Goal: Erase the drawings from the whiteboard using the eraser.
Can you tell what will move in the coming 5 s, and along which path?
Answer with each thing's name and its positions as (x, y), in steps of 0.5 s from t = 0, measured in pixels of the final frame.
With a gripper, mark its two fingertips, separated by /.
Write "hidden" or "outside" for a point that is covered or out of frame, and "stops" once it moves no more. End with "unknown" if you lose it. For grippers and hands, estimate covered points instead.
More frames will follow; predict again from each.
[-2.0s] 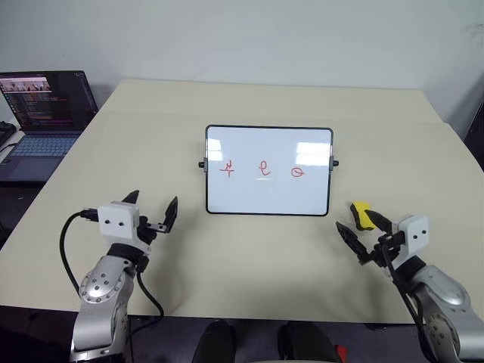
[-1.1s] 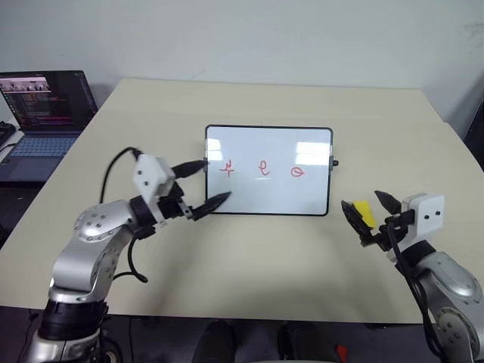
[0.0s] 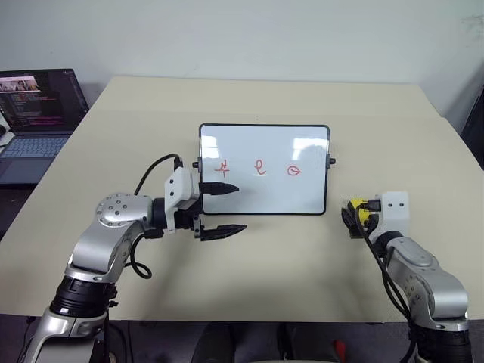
yellow and black eraser: (362, 216) (361, 215) (367, 210) (319, 190) (254, 167) (230, 156) (228, 170) (231, 177) (233, 169) (226, 177) (221, 174)
left gripper: (240, 189)/(247, 226) (239, 188)/(247, 225) (224, 195)/(237, 228) (195, 194)/(216, 220) (179, 188)/(203, 212) (185, 185)/(209, 210) stops
right gripper: (342, 208)/(377, 201) (349, 203)/(370, 201) (354, 200)/(373, 197) (303, 187)/(319, 179) (239, 169)/(252, 156) (219, 159)/(230, 146) (219, 175)/(225, 160) (222, 182)/(227, 168) (224, 174)/(228, 160) (217, 182)/(221, 167) (212, 179)/(214, 164)

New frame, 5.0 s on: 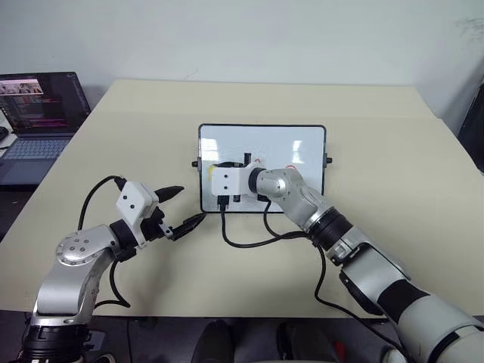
yellow and black eraser: (221, 174) (229, 172) (242, 170) (262, 168) (285, 203) (272, 158) (269, 162) (267, 167) (267, 166) (269, 170) (269, 172)
left gripper: (184, 188)/(206, 213) (188, 187)/(210, 213) (195, 185)/(216, 211) (200, 186)/(221, 213) (209, 177)/(228, 206) (209, 178)/(228, 206) (209, 181)/(228, 209) stops
right gripper: (212, 179)/(214, 164) (220, 177)/(223, 163) (232, 175)/(239, 160) (243, 169)/(258, 157) (269, 203)/(281, 191) (260, 158)/(272, 146) (258, 164)/(269, 152) (256, 168)/(267, 156) (257, 168)/(267, 155) (259, 172)/(269, 159) (259, 174)/(269, 161)

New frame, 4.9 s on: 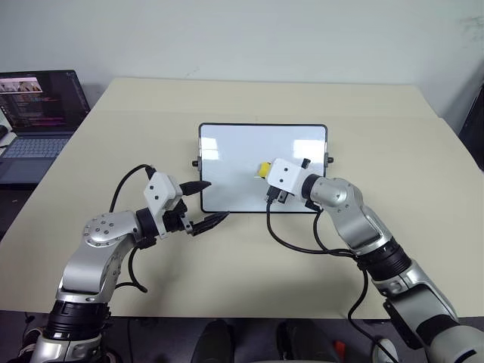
yellow and black eraser: (271, 174) (263, 164) (267, 166) (287, 177) (302, 181) (285, 176) (267, 171) (273, 172) (294, 169) (308, 181) (321, 209)
left gripper: (211, 183)/(230, 212) (212, 183)/(230, 212) (214, 183)/(232, 212) (221, 182)/(237, 213) (226, 181)/(241, 213) (223, 182)/(238, 213) (220, 182)/(236, 212) (219, 183)/(235, 213) (220, 183)/(236, 212) (223, 181)/(239, 212) (224, 180)/(241, 210)
right gripper: (260, 176)/(270, 163) (253, 165)/(263, 152) (255, 167)/(266, 155) (274, 178)/(285, 165) (288, 182)/(301, 169) (272, 177)/(285, 164) (256, 171)/(268, 158) (263, 173)/(273, 161) (284, 169)/(295, 157) (296, 181)/(308, 170) (306, 208)/(319, 196)

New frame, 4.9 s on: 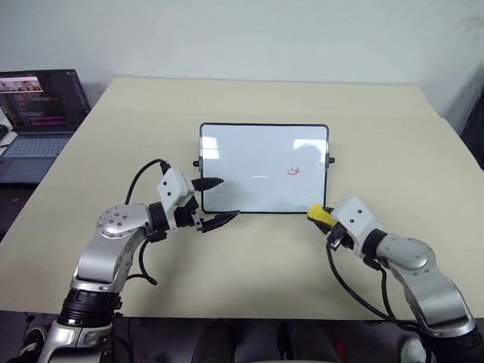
yellow and black eraser: (324, 219) (309, 168) (307, 170) (306, 170) (302, 169) (292, 181) (306, 169) (315, 184) (344, 200) (360, 209) (363, 210)
left gripper: (224, 180)/(240, 211) (227, 178)/(244, 208) (226, 178)/(242, 209) (226, 180)/(242, 210) (225, 181)/(242, 211) (225, 181)/(241, 213) (225, 182)/(241, 213) (237, 178)/(252, 211) (276, 180)/(286, 217) (291, 185)/(298, 225) (244, 177)/(262, 206)
right gripper: (308, 218)/(321, 206) (296, 166)/(310, 156) (296, 169)/(309, 158) (295, 168)/(308, 159) (291, 168)/(304, 158) (281, 180)/(294, 169) (296, 167)/(309, 157) (302, 181)/(317, 172) (332, 194)/(349, 189) (346, 198)/(368, 195) (331, 199)/(361, 190)

